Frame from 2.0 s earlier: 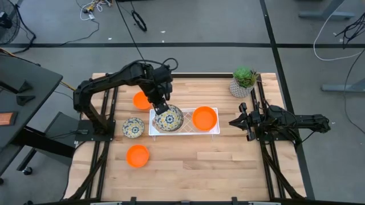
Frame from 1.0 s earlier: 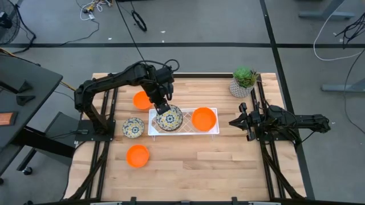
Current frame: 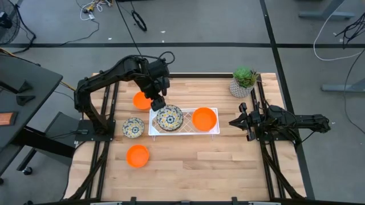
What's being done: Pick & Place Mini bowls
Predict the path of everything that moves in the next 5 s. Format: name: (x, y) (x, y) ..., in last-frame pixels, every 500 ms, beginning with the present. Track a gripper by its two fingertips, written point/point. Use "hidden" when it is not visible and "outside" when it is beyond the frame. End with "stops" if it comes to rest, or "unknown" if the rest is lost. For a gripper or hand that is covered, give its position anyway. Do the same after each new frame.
robot's left gripper: (161, 101)/(164, 107) (156, 93)/(160, 98) (150, 94)/(154, 98) (144, 96)/(149, 99) (136, 99)/(141, 101) (130, 97)/(136, 98) (132, 98)/(138, 99) (131, 101)/(137, 102) (133, 101)/(136, 102) stops

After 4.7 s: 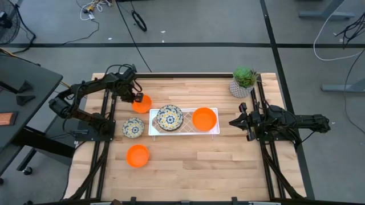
orange bowl: (141, 104) (143, 102) (145, 92) (151, 85) (153, 85) (153, 85) (162, 83) (166, 70) (176, 62) (182, 57) (187, 59)
robot's left gripper: (134, 102)/(134, 102) (135, 99)/(135, 99) (137, 90)/(137, 90) (143, 81)/(144, 81) (146, 82)/(146, 82) (145, 82)/(146, 82) (155, 80)/(155, 80) (160, 66)/(160, 66) (165, 56)/(165, 56) (174, 51)/(174, 51) (166, 42)/(166, 42)

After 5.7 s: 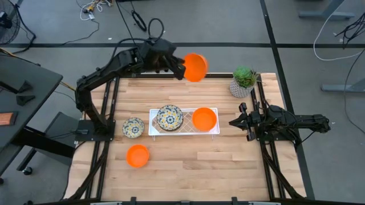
orange bowl: (195, 67) (202, 95) (203, 111) (202, 116) (202, 115) (202, 114) (203, 115) stops
robot's left gripper: (184, 60)/(184, 60) (195, 88)/(195, 88) (196, 106)/(196, 106) (197, 109)/(197, 109) (196, 105)/(196, 105) (196, 104)/(196, 104) (197, 106)/(197, 106) (198, 106)/(198, 106) (198, 106)/(199, 107) (198, 105)/(199, 107) (202, 101)/(203, 104)

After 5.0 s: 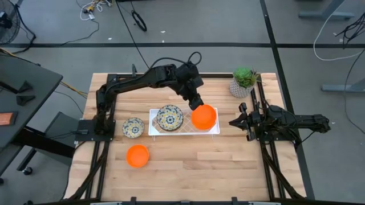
robot's left gripper: (202, 101)/(203, 104) (204, 104)/(204, 104) (202, 111)/(202, 111) (200, 107)/(200, 107) (200, 106)/(200, 106) (200, 101)/(200, 103) (197, 100)/(199, 107) (198, 102)/(200, 107) (199, 104)/(199, 105) (198, 106)/(198, 106) (198, 105)/(199, 108)

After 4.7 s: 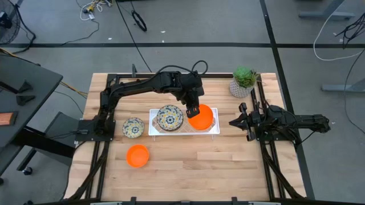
robot's left gripper: (198, 106)/(199, 106) (198, 104)/(200, 108) (202, 102)/(203, 105) (202, 106)/(202, 106) (202, 107)/(202, 107) (203, 109)/(203, 109) (202, 112)/(202, 112) (200, 109)/(200, 109) (198, 107)/(198, 107) (196, 107)/(196, 107) (187, 101)/(187, 101)

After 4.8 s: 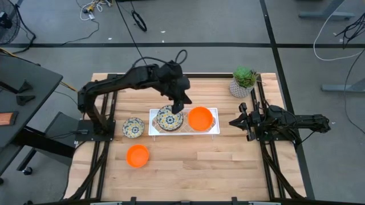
robot's left gripper: (191, 103)/(191, 103) (181, 100)/(181, 101) (162, 100)/(163, 106) (144, 104)/(147, 111) (137, 113)/(139, 120) (134, 114)/(131, 121) (134, 114)/(133, 122) (136, 113)/(136, 120) (134, 114)/(135, 121) (133, 114)/(135, 120) (134, 116)/(134, 118)

